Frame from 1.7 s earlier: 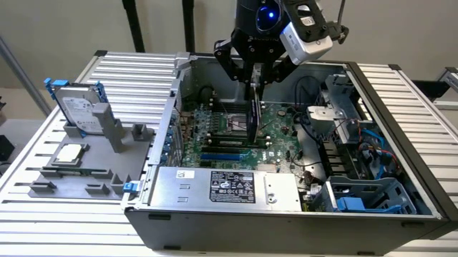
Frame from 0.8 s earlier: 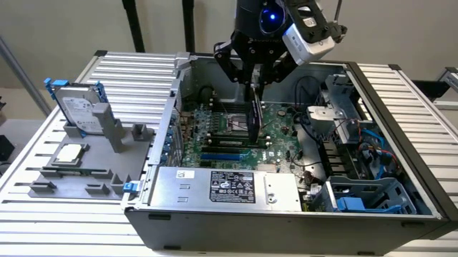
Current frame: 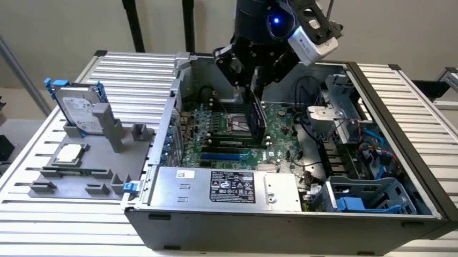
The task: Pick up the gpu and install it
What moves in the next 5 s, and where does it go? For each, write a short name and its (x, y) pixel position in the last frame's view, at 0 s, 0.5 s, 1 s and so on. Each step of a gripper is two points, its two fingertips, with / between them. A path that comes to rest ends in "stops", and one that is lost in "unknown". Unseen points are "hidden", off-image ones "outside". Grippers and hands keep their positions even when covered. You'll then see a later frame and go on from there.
black graphics card: (254, 111) (253, 111) (252, 111) (251, 112) (249, 112) (247, 113) (246, 114) (245, 115) stops
gripper: (251, 100)/(251, 100) (250, 101)/(250, 101) (249, 102)/(249, 102) (248, 104)/(248, 104) (248, 105)/(248, 105) (247, 107)/(247, 107) (246, 108)/(246, 108) (246, 110)/(246, 110) (245, 112)/(245, 112) stops

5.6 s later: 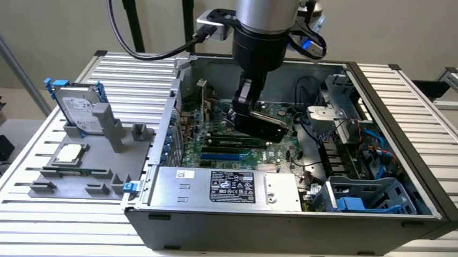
black graphics card: (243, 119) (243, 121) (243, 122) (239, 125) (232, 128) (224, 132) (221, 135) (219, 138) (218, 140) (216, 142) (216, 143)
gripper: (246, 118)/(246, 118) (246, 119)/(246, 119) (246, 121)/(246, 121) (243, 125)/(243, 125) (235, 128)/(235, 128) (228, 131)/(228, 131) (224, 134)/(224, 134) (223, 137)/(223, 137) (222, 140)/(222, 140) stops

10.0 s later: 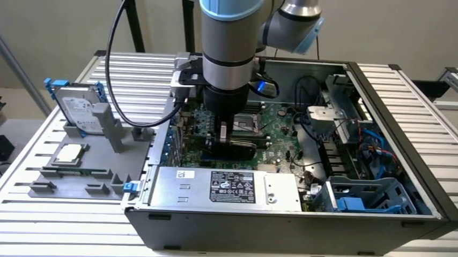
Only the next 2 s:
gripper: (222, 146)/(222, 146) (223, 142)/(222, 149) (223, 128)/(221, 160) stops

